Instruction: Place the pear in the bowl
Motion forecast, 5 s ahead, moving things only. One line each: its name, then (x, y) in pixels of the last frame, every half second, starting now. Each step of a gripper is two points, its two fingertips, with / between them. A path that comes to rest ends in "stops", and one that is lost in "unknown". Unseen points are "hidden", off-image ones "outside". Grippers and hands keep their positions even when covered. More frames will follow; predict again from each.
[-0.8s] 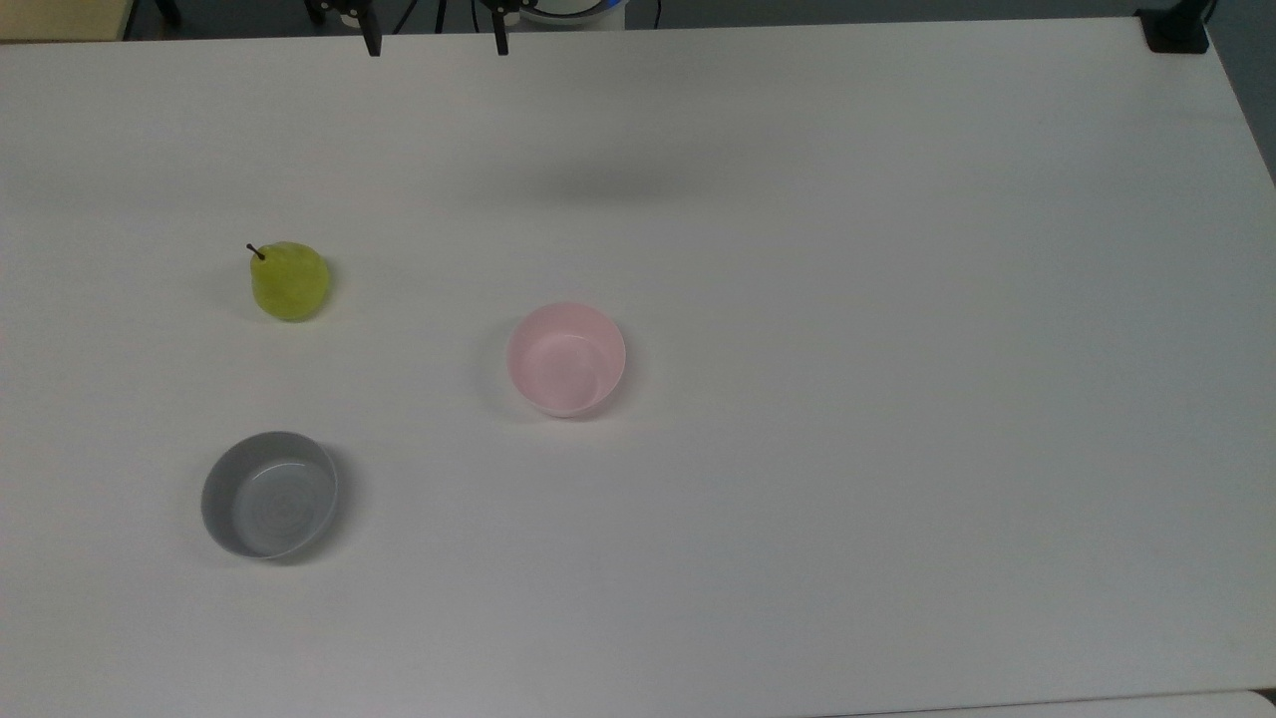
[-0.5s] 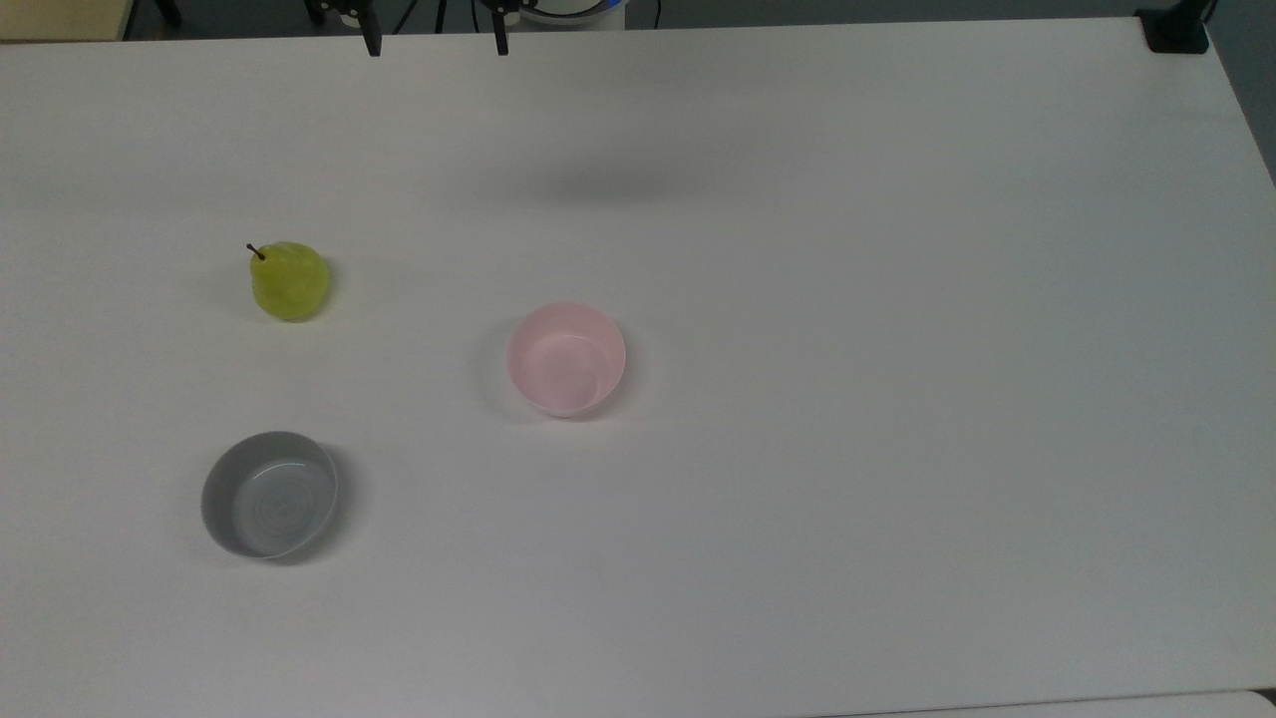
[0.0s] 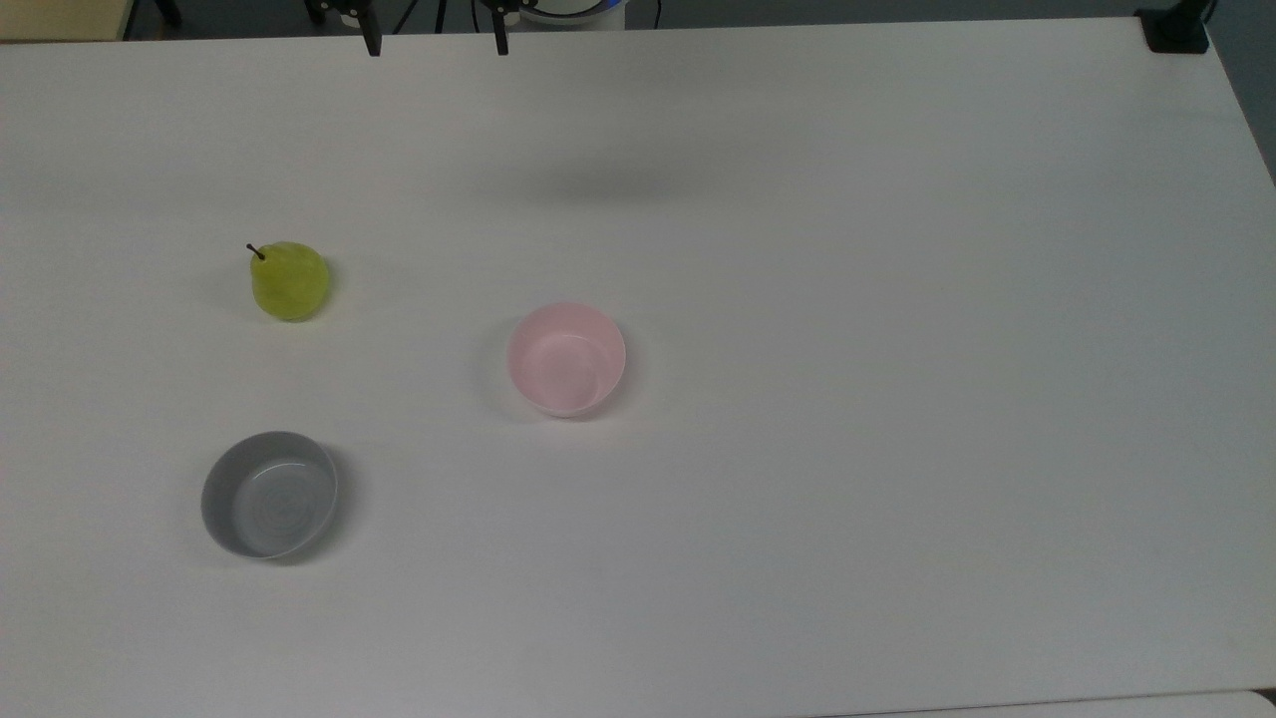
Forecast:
green pear: (291, 281) (291, 281) (291, 281) (291, 281) (291, 281) (291, 281) (291, 281) (285, 281) (280, 257) (321, 205) (420, 202)
black two-finger gripper: (375, 54)/(502, 52) (367, 51)/(494, 49) (310, 43)/(440, 33) (221, 72)/(347, 52) (194, 135)/(310, 117) (202, 204)/(307, 194) (218, 264)/(317, 259) (233, 286)/(316, 281) (240, 268)/(313, 263) (280, 218)/(360, 213) (377, 214)/(461, 212)

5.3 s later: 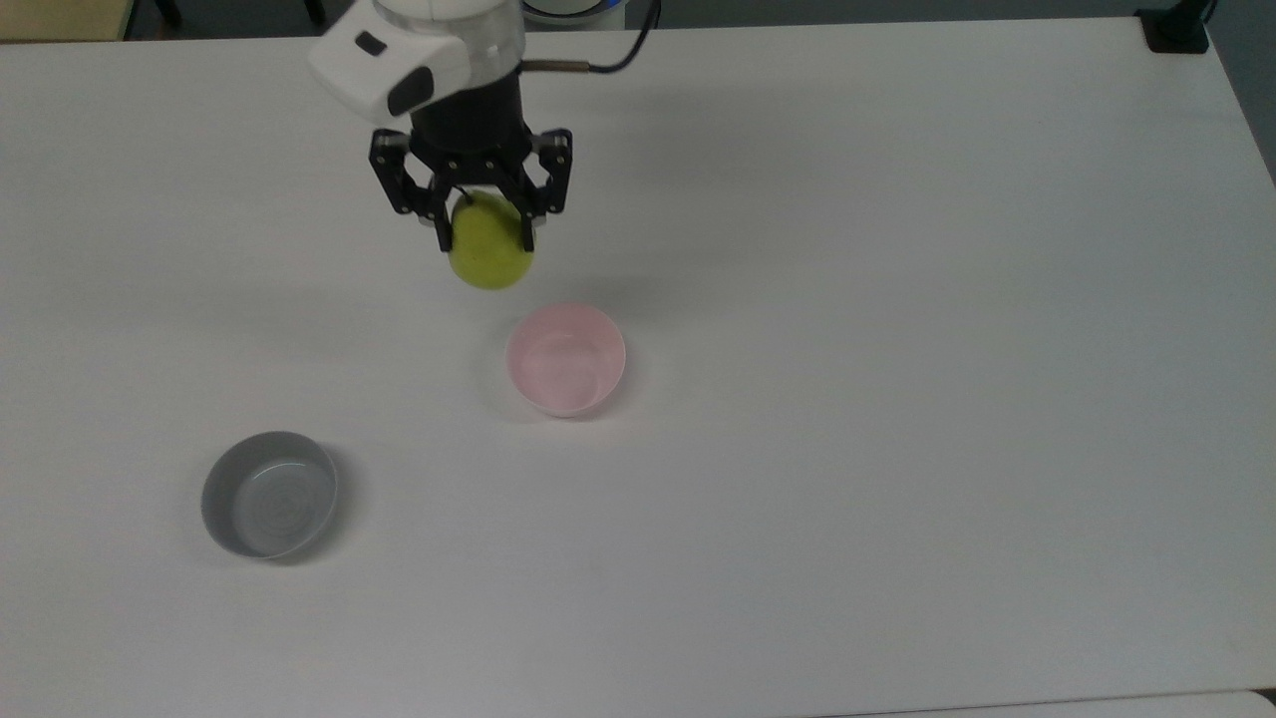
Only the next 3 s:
green pear: (488, 239) (532, 313) (563, 351) (562, 361) stops
black two-finger gripper: (447, 249)/(528, 249) (492, 321)/(568, 321) (527, 359)/(597, 357) (526, 369)/(596, 367) (492, 338)/(596, 337) (433, 223)/(549, 229) (363, 72)/(488, 88)

